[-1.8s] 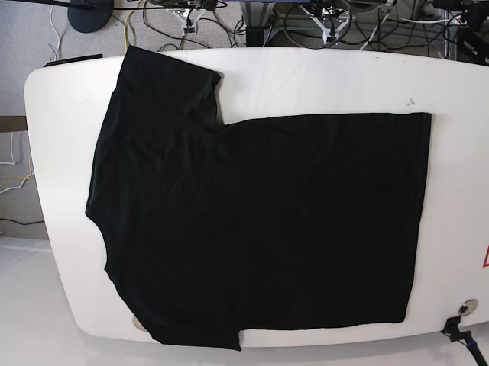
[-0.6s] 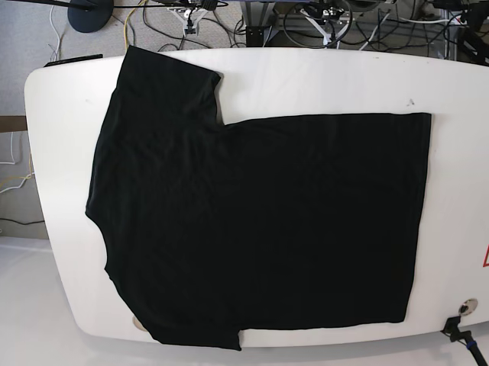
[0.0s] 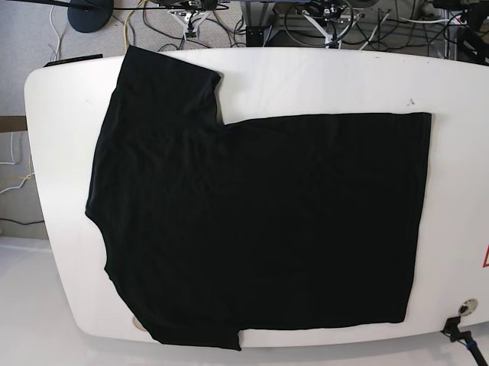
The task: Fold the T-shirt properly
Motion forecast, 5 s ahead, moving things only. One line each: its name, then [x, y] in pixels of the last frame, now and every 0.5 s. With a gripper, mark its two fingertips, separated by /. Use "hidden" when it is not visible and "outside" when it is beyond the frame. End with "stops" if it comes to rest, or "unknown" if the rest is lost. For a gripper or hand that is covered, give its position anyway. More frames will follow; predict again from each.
robot's left gripper: [326, 30]/[326, 30] [333, 19]/[323, 18] [337, 8]/[323, 7] outside outside [382, 29]/[363, 26] [397, 98]/[377, 96] [425, 135]/[403, 137] [421, 135]/[399, 138] [423, 137]/[401, 140] [424, 138]/[402, 140]
robot's right gripper: [199, 15]/[199, 15] [199, 8]/[198, 8] [200, 4]/[192, 4] outside outside [173, 14]/[158, 14] [142, 75]/[127, 73] [116, 100]/[98, 91] [111, 96]/[101, 84] [122, 85]/[112, 72] [137, 82]/[127, 70]

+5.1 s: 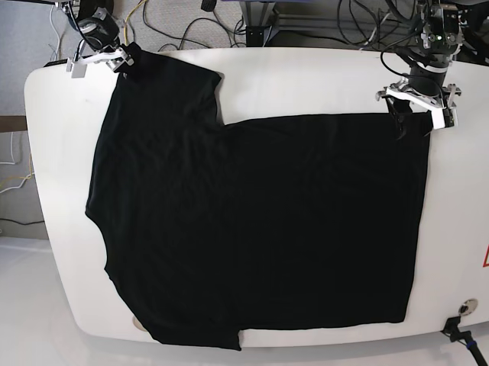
black T-shirt: [246, 213] [246, 213] [246, 213] [246, 213] [247, 211] [249, 209] [250, 207] [247, 207] [244, 207] [248, 200] [254, 184]
robot's left gripper: [424, 138]/[402, 140] [425, 138]/[402, 140] [446, 134]/[422, 142] [440, 115]/[422, 126] [429, 132]/[411, 144] [419, 132]/[419, 132] [418, 119]/[417, 119] [414, 125]/[414, 125] [408, 175]/[408, 175] [400, 102]/[400, 102] [423, 80]/[423, 80]
robot's right gripper: [137, 85]/[127, 73] [151, 86]/[143, 79] [147, 85]/[146, 84] [147, 84]/[147, 84] [147, 84]/[146, 84] [147, 85]/[147, 84] [149, 78]/[148, 78] [133, 88]/[133, 87] [126, 133]/[125, 132] [139, 80]/[138, 79] [142, 50]/[142, 49]

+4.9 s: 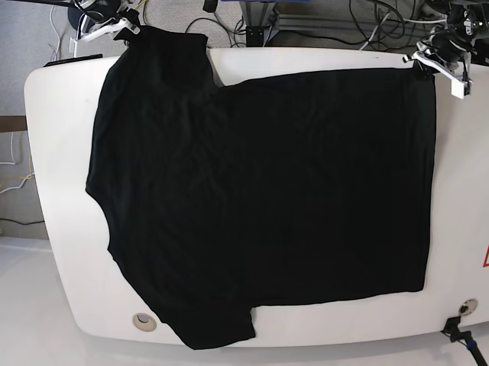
black T-shirt: [254, 185] [257, 181] [249, 201] [253, 212] [257, 222] stops
robot's left gripper: [422, 83]/[422, 83] [415, 108]/[415, 108] [424, 176]/[424, 176] [430, 196]/[430, 196] [428, 217]/[428, 217] [429, 226]/[429, 226] [432, 227]/[422, 235] [463, 228]/[446, 235] [449, 205]/[436, 203] [451, 198]/[429, 195] [452, 185]/[432, 185]
robot's right gripper: [142, 53]/[141, 53] [143, 80]/[142, 80] [136, 143]/[136, 143] [120, 193]/[119, 192] [123, 215]/[122, 214] [129, 229]/[129, 229] [139, 254]/[135, 247] [125, 229]/[107, 223] [103, 180]/[84, 179] [117, 173]/[99, 170] [118, 172]/[117, 172]

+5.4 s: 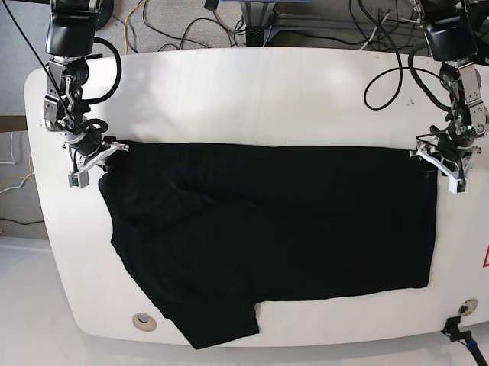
black T-shirt: [259, 224] [261, 220] [264, 215] [268, 173] [272, 152] [275, 149] stops
robot's left gripper: [443, 180]/[423, 180] [435, 174]/[423, 175] [425, 153]/[424, 153] [438, 109]/[437, 109] [445, 109]/[444, 109] [458, 106]/[453, 105] [475, 144]/[458, 141] [475, 204]/[458, 205] [472, 211]/[457, 215] [460, 212]/[446, 217] [468, 212]/[454, 217]
robot's right gripper: [118, 172]/[117, 172] [119, 171]/[117, 171] [120, 160]/[118, 160] [128, 102]/[127, 102] [123, 77]/[122, 78] [127, 77]/[125, 77] [125, 91]/[111, 92] [110, 167]/[94, 167] [124, 234]/[109, 232] [146, 257]/[132, 253] [167, 247]/[152, 243]

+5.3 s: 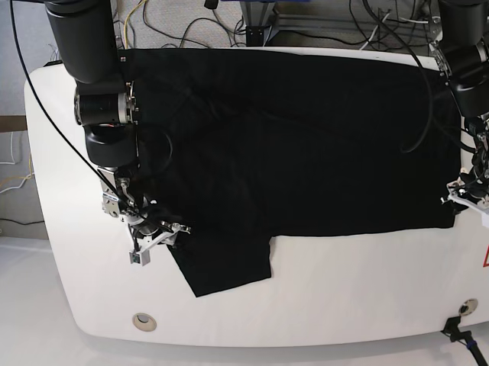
black T-shirt: [277, 150] [277, 150] [279, 150] [279, 150] [279, 150] [279, 150] [278, 150] [281, 152] [286, 144] [292, 128] [292, 117]
robot's left gripper: [469, 212]/[455, 217] [470, 217]/[456, 222] [470, 213]/[457, 219] [465, 218]/[451, 223] [466, 203]/[452, 209] [450, 212]/[436, 217] [444, 218]/[443, 218] [454, 232]/[453, 232] [467, 222]/[467, 222] [473, 196]/[472, 196] [483, 173]/[483, 173]
robot's right gripper: [180, 247]/[166, 243] [179, 243]/[178, 242] [189, 241]/[188, 240] [188, 238]/[187, 238] [188, 238]/[187, 238] [188, 237]/[187, 237] [186, 236]/[185, 236] [184, 230]/[182, 230] [165, 222]/[163, 222] [167, 187]/[166, 188] [170, 155]/[169, 156]

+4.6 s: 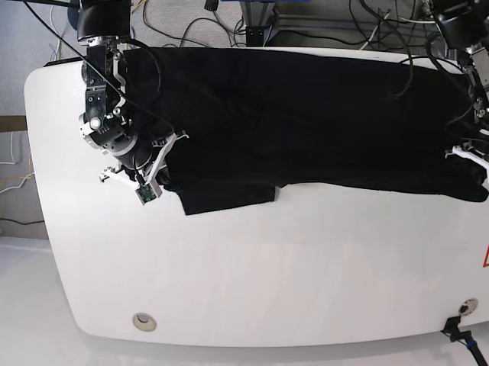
black T-shirt: [293, 124] [292, 115] [289, 114] [289, 114] [289, 114] [290, 113] [291, 111] stops
robot's left gripper: [481, 188]/[480, 188] [481, 165]/[480, 165] outside/[473, 172] outside/[466, 164] outside/[466, 162] [487, 163]/[462, 162] [483, 160]/[457, 159] [480, 163]/[453, 163] [476, 165]/[450, 165] stops
robot's right gripper: [167, 183]/[166, 184] [170, 153]/[169, 154] [161, 169]/[138, 176] [180, 200]/[159, 203] [209, 194]/[189, 196] [214, 190]/[213, 190] [237, 154]/[235, 155] [226, 95]/[225, 96] [219, 94]/[201, 113] [217, 133]/[201, 141] [267, 94]/[252, 105]

